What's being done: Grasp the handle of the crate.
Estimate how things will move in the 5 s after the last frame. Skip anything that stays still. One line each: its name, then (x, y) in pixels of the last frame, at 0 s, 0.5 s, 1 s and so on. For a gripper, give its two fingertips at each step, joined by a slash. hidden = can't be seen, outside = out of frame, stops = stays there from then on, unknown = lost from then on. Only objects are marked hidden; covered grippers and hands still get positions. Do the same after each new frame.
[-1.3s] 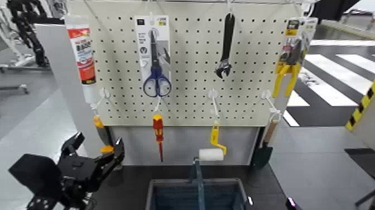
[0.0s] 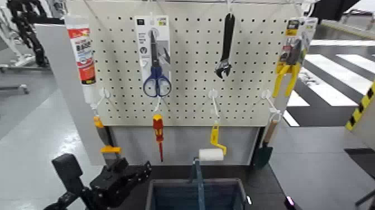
left black gripper: (125, 160)/(149, 164) (146, 168)/(164, 170) (168, 176)/(179, 175) (187, 183)/(192, 180) (194, 185)/(199, 180) (201, 186)/(206, 180) (208, 187)/(212, 181) (210, 189)/(214, 185) (206, 194)/(209, 191) (202, 195)/(205, 192) (207, 198)/(210, 194)

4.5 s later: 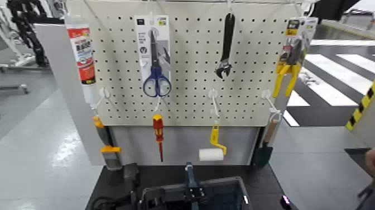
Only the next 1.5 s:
left black gripper: (202, 195)/(205, 192) (207, 198)/(210, 194) (210, 195)/(213, 191) (209, 194)/(213, 190)

